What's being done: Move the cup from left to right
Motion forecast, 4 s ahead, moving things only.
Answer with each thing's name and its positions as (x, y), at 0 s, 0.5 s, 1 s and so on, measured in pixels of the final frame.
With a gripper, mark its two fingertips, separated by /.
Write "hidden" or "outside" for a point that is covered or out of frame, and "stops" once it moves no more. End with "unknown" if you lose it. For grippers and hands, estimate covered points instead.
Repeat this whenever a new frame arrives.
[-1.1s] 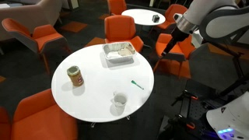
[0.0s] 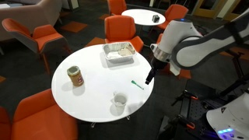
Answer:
white cup: (120, 102) (120, 102) (120, 102) (121, 102) (121, 93) (121, 82) (120, 75) (118, 76) (117, 77)
gripper: (152, 75)/(147, 83) (136, 88)/(131, 95) (127, 93)/(123, 98) (124, 93)/(121, 97) (122, 95)/(122, 96) (123, 83)/(122, 84) (126, 71)/(125, 71) (124, 73)/(123, 74) (121, 74)/(120, 75)

